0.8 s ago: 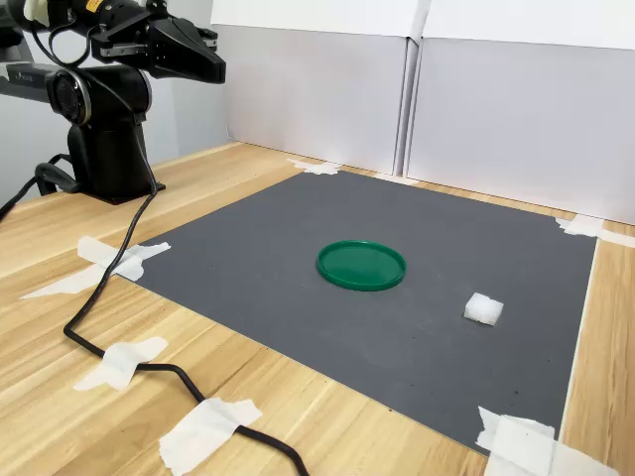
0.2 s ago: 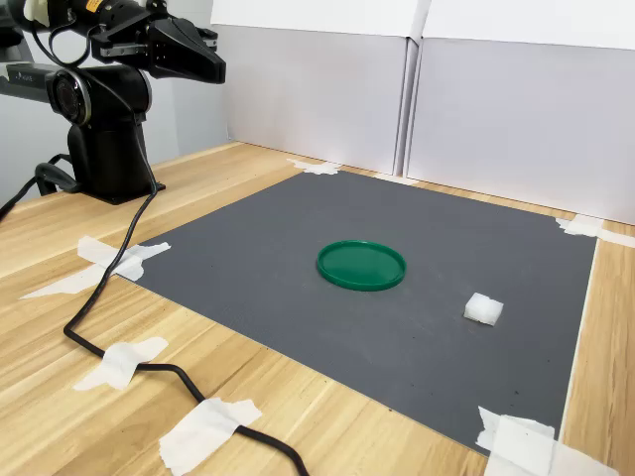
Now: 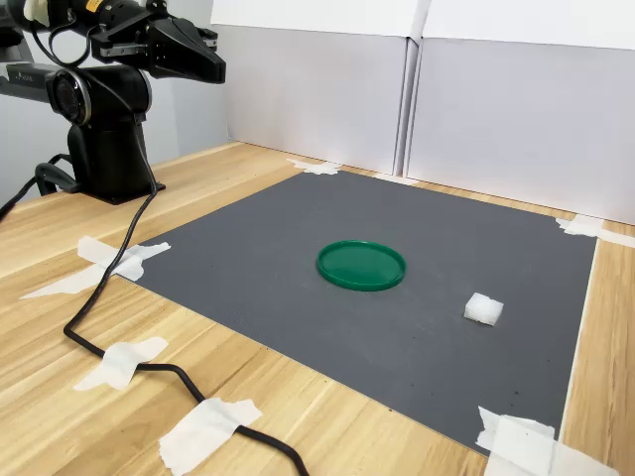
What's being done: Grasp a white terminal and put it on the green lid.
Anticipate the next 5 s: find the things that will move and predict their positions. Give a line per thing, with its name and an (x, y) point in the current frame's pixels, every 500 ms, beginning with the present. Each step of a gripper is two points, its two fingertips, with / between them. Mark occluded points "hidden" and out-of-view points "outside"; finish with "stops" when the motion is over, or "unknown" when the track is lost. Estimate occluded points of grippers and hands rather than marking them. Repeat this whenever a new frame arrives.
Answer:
black robot gripper: (219, 73)/(224, 71) (219, 73)/(224, 71) (218, 60)/(223, 59) (278, 72)/(284, 68) (337, 84)/(345, 78) (386, 124)/(396, 113) (418, 204)/(430, 186) (449, 285)/(464, 259) (473, 340)/(489, 305) (470, 350)/(487, 313) (463, 334)/(480, 301)

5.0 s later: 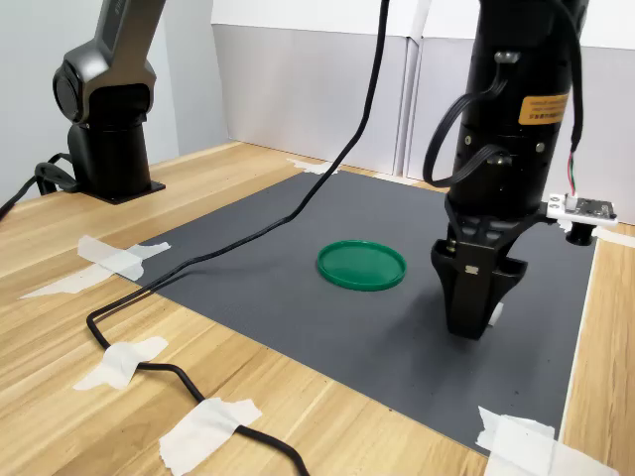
white terminal block: (483, 309) (483, 309) hidden hidden hidden (394, 200) (371, 222) (361, 236) (360, 253) stops
black robot gripper: (463, 334)/(480, 301) (480, 304)/(494, 275) (477, 320)/(492, 288) (476, 332)/(491, 299) (477, 321)/(488, 299) (422, 254)/(431, 240) (363, 234)/(373, 222) (354, 249)/(364, 236) (352, 235)/(370, 211) (283, 79)/(292, 71) (250, 67)/(256, 63)

